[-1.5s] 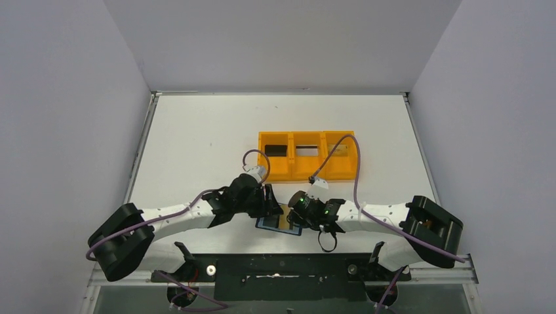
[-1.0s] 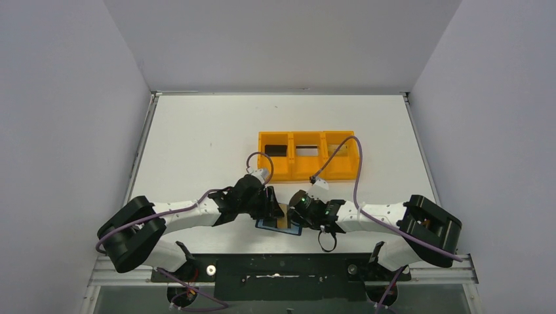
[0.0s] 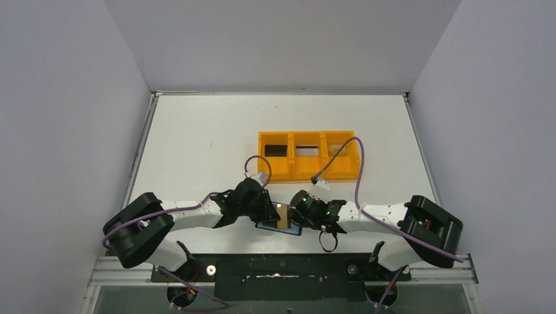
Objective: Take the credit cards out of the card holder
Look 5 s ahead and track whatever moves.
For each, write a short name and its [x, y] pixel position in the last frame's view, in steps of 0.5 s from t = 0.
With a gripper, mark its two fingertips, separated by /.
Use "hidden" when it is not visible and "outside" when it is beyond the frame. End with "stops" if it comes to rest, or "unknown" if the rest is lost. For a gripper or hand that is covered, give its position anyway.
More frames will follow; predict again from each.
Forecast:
gold credit card: [283, 217] [281, 216] [279, 214] [276, 212] [272, 209] [268, 205] [264, 202] [262, 198] [264, 192] [270, 192] [272, 192]
robot's left gripper: [279, 218]/[280, 218] [278, 218]/[278, 218] [275, 216]/[275, 216] [273, 214]/[273, 214] [270, 213]/[270, 213] [265, 206]/[265, 206] [260, 204]/[260, 204] [259, 201]/[259, 201] [260, 195]/[260, 195] [263, 193]/[263, 193] [266, 195]/[266, 195]
robot's right gripper: [289, 213]/[292, 214] [291, 214]/[293, 215] [296, 216]/[299, 217] [286, 212]/[290, 212] [289, 214]/[292, 216] [292, 213]/[296, 214] [279, 212]/[283, 212] [283, 207]/[289, 209] [285, 191]/[300, 193] [279, 188]/[286, 188] [274, 191]/[277, 191]

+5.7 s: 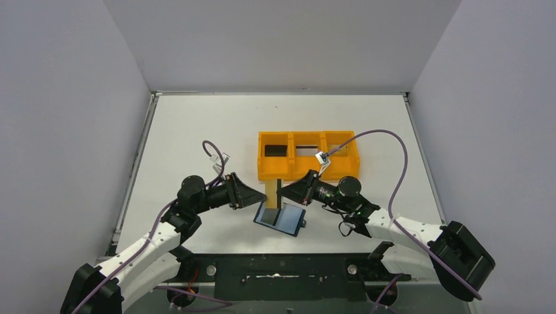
robot's left gripper: [264, 196]/[266, 196] [242, 183]/[257, 182] [214, 177]/[236, 176] [210, 176]/[233, 176] stops
robot's right gripper: [278, 190]/[278, 190] [296, 174]/[296, 174] [327, 163]/[327, 163] [340, 157]/[340, 157] [339, 156]/[339, 156] [339, 157]/[339, 157] [337, 158]/[337, 158] [332, 161]/[332, 161] [332, 153]/[332, 153] [331, 149]/[331, 149] [330, 151]/[331, 146]

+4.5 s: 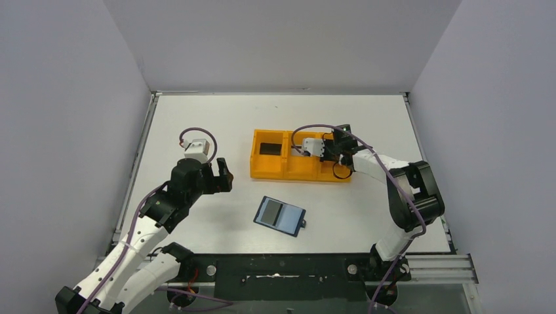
robot's left gripper: [208, 176]/[232, 175] [208, 176]/[231, 175] [208, 176]/[232, 176] [209, 176]/[232, 176] [209, 176]/[232, 176] [212, 178]/[233, 178] [229, 183]/[242, 184] [255, 196]/[264, 197] [260, 211]/[267, 211] [267, 222]/[269, 222] [256, 215]/[262, 215]
robot's right gripper: [331, 149]/[331, 149] [330, 150]/[331, 146] [331, 154]/[333, 143] [330, 139]/[339, 128] [318, 150]/[336, 157] [280, 193]/[291, 199] [276, 207]/[282, 210] [277, 209]/[280, 211] [276, 208]/[278, 209] stops

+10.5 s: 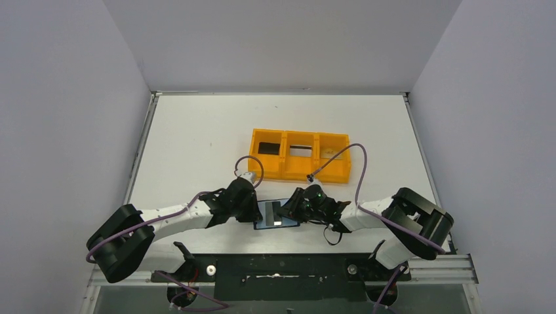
black credit card: [274, 213] [272, 213] [274, 212] [276, 212] [275, 212] [275, 211] [275, 211] [276, 211] [277, 211] [281, 208] [287, 203]
robot's left gripper: [262, 218]/[262, 218] [261, 218]/[261, 218] [261, 218]/[261, 218] [261, 218]/[261, 218] [261, 218]/[261, 218] [256, 217]/[260, 218] [268, 213]/[271, 213] [270, 217]/[271, 217] [269, 216]/[270, 217] [263, 216]/[265, 216] [243, 200]/[251, 199]
robot's right gripper: [278, 212]/[280, 213] [276, 210]/[279, 212] [281, 209]/[281, 209] [281, 210]/[283, 211] [279, 209]/[281, 211] [281, 210]/[281, 210] [281, 211]/[281, 211] [278, 210]/[279, 211] [281, 210]/[282, 211] [286, 207]/[286, 207] [292, 202]/[292, 202]

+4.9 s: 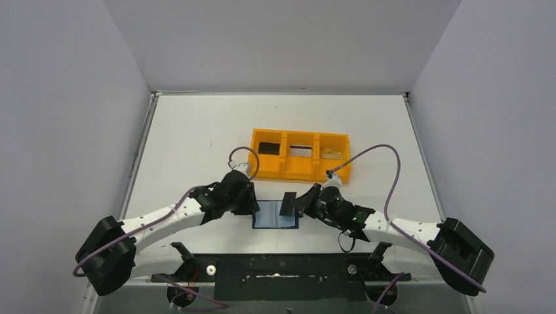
black credit card: [288, 204] [287, 200] [279, 174] hidden hidden hidden hidden hidden hidden hidden hidden
robot's left gripper: [254, 208]/[258, 208] [210, 181]/[229, 177] [200, 178]/[223, 173] [196, 177]/[219, 172] [187, 177]/[211, 169] [178, 178]/[201, 168] stops
robot's right gripper: [292, 203]/[292, 203] [290, 199]/[290, 199] [281, 172]/[281, 172] [267, 153]/[267, 153] [264, 151]/[264, 151] [267, 148]/[267, 148] [268, 147]/[268, 147] [270, 145]/[270, 143] [270, 152]/[271, 145] [270, 151]/[272, 142] [271, 132]/[288, 120]

